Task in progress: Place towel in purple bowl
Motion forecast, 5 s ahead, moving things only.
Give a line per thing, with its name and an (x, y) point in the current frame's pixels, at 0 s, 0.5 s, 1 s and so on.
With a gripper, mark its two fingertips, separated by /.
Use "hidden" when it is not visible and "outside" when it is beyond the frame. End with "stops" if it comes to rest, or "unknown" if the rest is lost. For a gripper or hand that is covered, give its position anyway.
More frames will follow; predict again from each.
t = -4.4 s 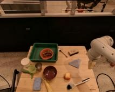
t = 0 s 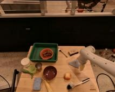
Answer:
blue-gray folded towel: (75, 63) (75, 63) (75, 63) (75, 63) (75, 63) (75, 63) (74, 62) (74, 62) (74, 62) stops
robot's right gripper: (81, 69)/(77, 59) (81, 70)/(77, 59) (82, 70)/(77, 60) (81, 69)/(76, 59) (81, 68)/(75, 58) (80, 68)/(74, 59) (78, 66)/(75, 62) (77, 64)/(76, 63) (78, 63)/(77, 62) (78, 64)/(76, 61) (77, 64)/(74, 60)

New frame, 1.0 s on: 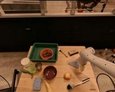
blue-gray folded towel: (75, 63) (75, 63) (75, 63) (75, 63) (74, 62) (74, 62) (74, 62) (73, 62) (73, 61) (73, 61) (72, 61)
robot's right gripper: (82, 70)/(77, 60) (81, 69)/(76, 59) (81, 68)/(75, 58) (80, 68)/(74, 59) (78, 66)/(75, 62) (77, 64)/(76, 63) (78, 63)/(77, 62) (78, 64)/(76, 61) (77, 64)/(74, 60) (75, 62)/(74, 60) (74, 61)/(73, 60)

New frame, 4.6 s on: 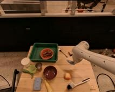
blue-gray folded towel: (73, 61) (72, 60) (71, 60) (71, 59) (70, 58) (69, 57) (69, 57) (68, 56) (67, 55) (67, 54) (66, 54)
robot's right gripper: (75, 62)/(74, 60) (74, 61)/(72, 59) (73, 60)/(72, 58) (72, 59)/(71, 58) (71, 58)/(70, 56) (71, 57)/(70, 56) (70, 56)/(69, 55) (70, 55)/(68, 54) (70, 55)/(68, 54) (70, 54)/(68, 53) (70, 54)/(68, 53)

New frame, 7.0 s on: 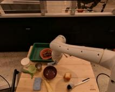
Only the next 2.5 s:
blue-gray folded towel: (53, 63) (51, 66) (49, 70) (49, 72) stops
robot's right gripper: (57, 61)/(55, 60) (54, 64)/(52, 63) (52, 67)/(50, 67) (52, 70)/(50, 69) (55, 70)/(46, 69) (57, 69)/(44, 68)

